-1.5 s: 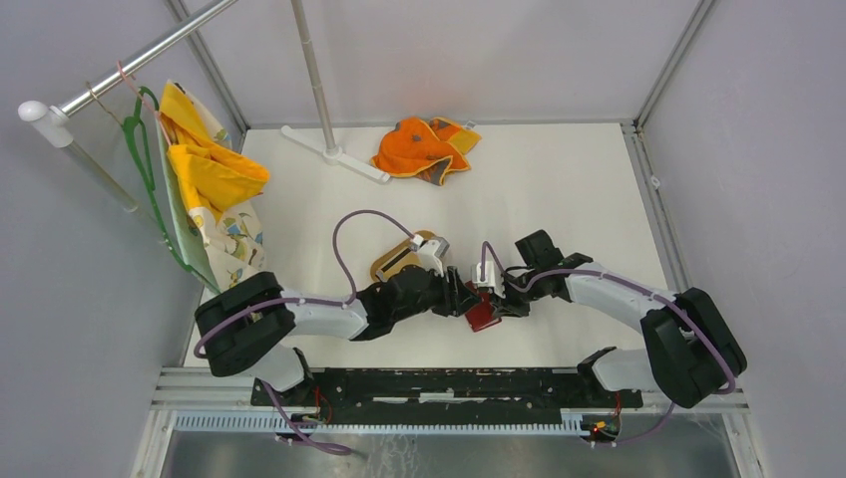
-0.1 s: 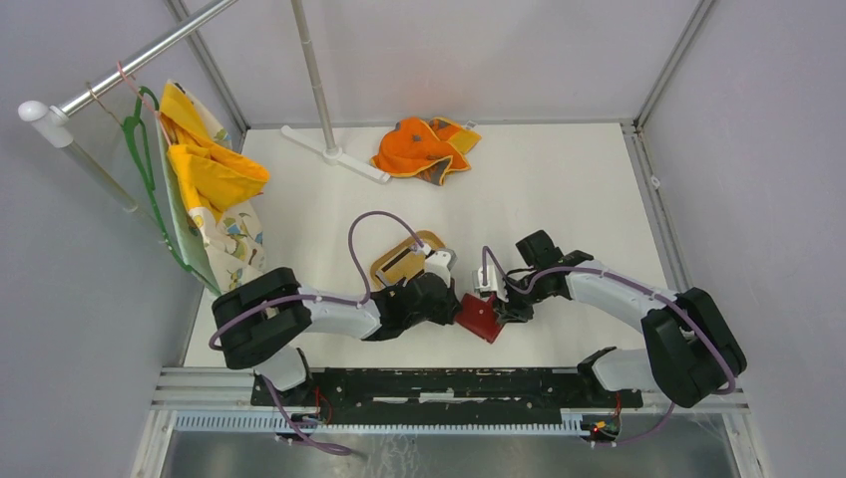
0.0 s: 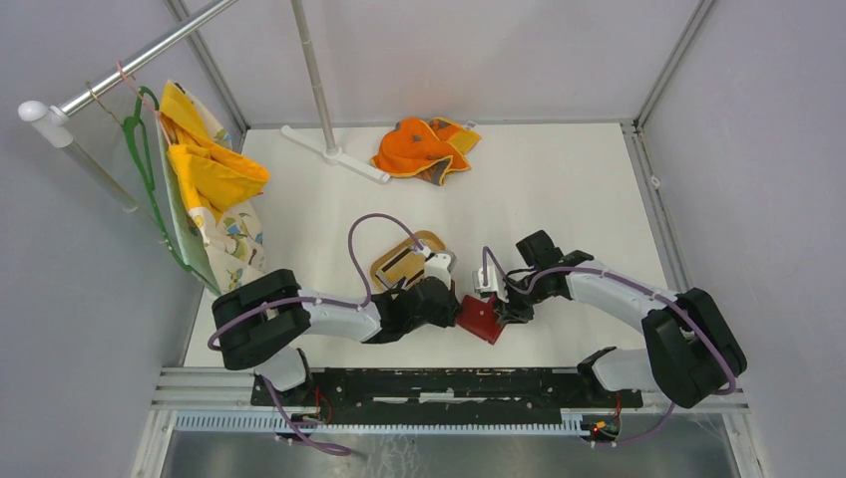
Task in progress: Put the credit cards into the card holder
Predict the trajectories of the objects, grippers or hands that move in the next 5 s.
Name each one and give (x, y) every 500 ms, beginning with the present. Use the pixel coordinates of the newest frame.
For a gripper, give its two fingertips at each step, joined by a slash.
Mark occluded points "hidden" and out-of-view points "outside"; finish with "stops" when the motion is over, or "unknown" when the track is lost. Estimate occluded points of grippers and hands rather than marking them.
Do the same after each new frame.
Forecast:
robot's left gripper: (461, 309)/(461, 309) (473, 305)/(473, 305) (477, 313)/(477, 313) stops
robot's right gripper: (495, 323)/(494, 315) (495, 324)/(493, 316) (498, 314)/(495, 303) (500, 284)/(501, 268) (501, 294)/(502, 284) (500, 295)/(501, 290) (501, 289)/(503, 282) (500, 288)/(500, 286) (499, 288)/(499, 288) (495, 295)/(495, 295) (498, 299)/(498, 299)

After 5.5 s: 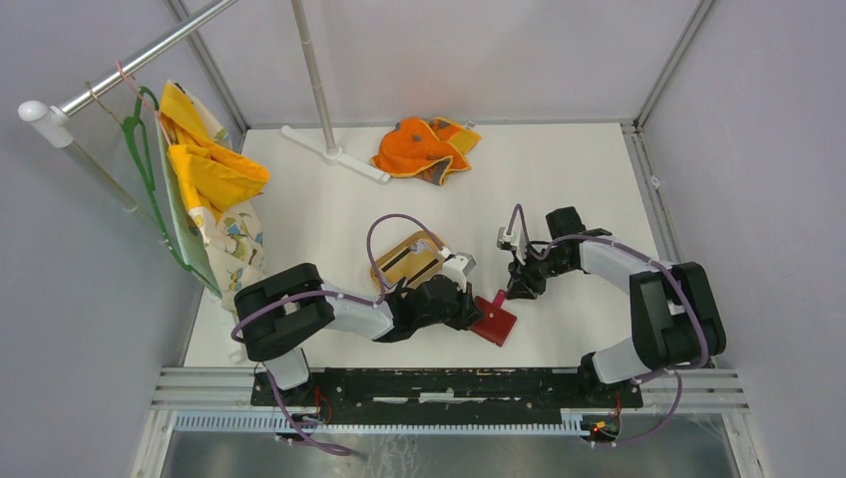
robot's right gripper: (505, 296)/(507, 287) (502, 297)/(502, 290) (502, 295)/(503, 291) (503, 294)/(504, 290) (503, 291)/(503, 291) (501, 294)/(501, 294) (497, 306)/(497, 306) (494, 312)/(494, 312) stops

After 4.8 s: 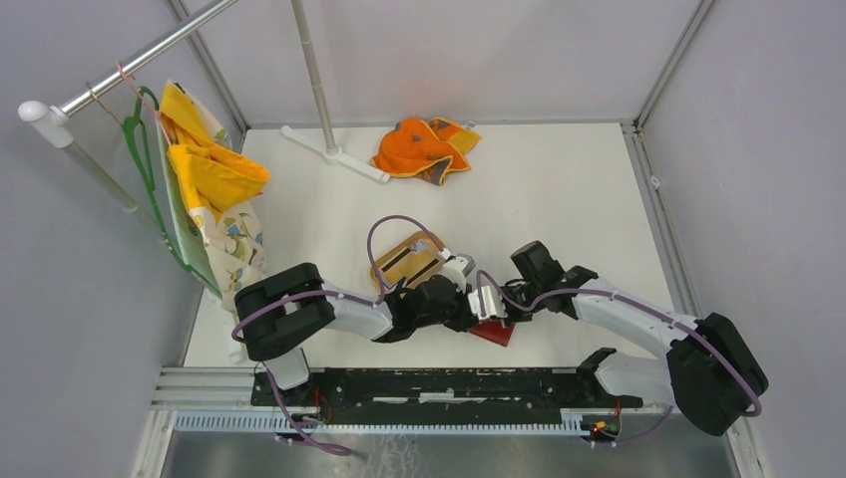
robot's left gripper: (483, 317)/(483, 317) (483, 318)/(483, 318) (483, 318)/(483, 318) (484, 319)/(484, 319) (485, 320)/(485, 320) (478, 317)/(478, 317) (463, 312)/(463, 312) (439, 298)/(439, 298) (431, 294)/(431, 294) (378, 236)/(407, 245) (368, 233)/(403, 246)
robot's right gripper: (493, 316)/(493, 316) (492, 317)/(492, 317) (493, 318)/(493, 318) (493, 319)/(493, 319) (491, 320)/(491, 320) (489, 320)/(489, 320) (489, 321)/(489, 321) (489, 322)/(489, 322) (498, 308)/(492, 269) (535, 218)/(572, 180) (546, 199)/(589, 166)

